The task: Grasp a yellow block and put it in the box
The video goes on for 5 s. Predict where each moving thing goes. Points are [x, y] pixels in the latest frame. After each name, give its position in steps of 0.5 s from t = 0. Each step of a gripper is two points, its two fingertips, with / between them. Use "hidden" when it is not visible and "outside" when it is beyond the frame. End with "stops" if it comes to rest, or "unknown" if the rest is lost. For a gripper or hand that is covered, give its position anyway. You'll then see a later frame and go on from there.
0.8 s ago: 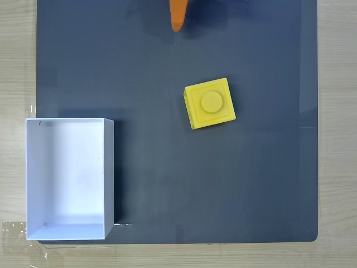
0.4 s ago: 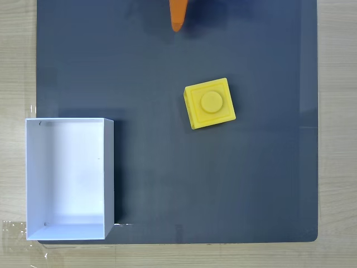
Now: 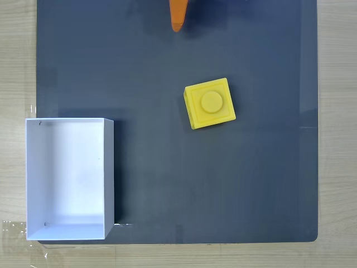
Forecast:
yellow block: [209, 104] [209, 104] [209, 104] [209, 104] [209, 104] [209, 104] [209, 104] [212, 113] [96, 230] [54, 206] [48, 199]
gripper: [180, 33]/[184, 32] [180, 37]/[184, 36] [188, 59]/[193, 57] [212, 78]/[217, 75] [211, 78]/[256, 45] [208, 89]/[249, 58] [206, 93]/[242, 66] [210, 108]/[232, 91] [100, 216]/[139, 210] [36, 192]/[69, 195] [74, 183]/[102, 183]

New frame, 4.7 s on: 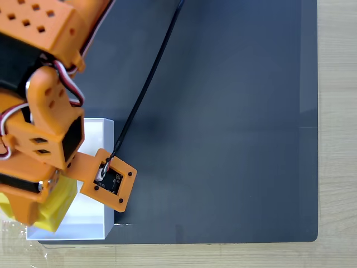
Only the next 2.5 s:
yellow block: [38, 197] [54, 200] [70, 204] [74, 204] stops
gripper: [51, 186]/[81, 189] [76, 181]/[103, 179] [81, 176]/[125, 171] [78, 160]/[103, 161] [153, 29]/[160, 29] [177, 34]/[181, 33]

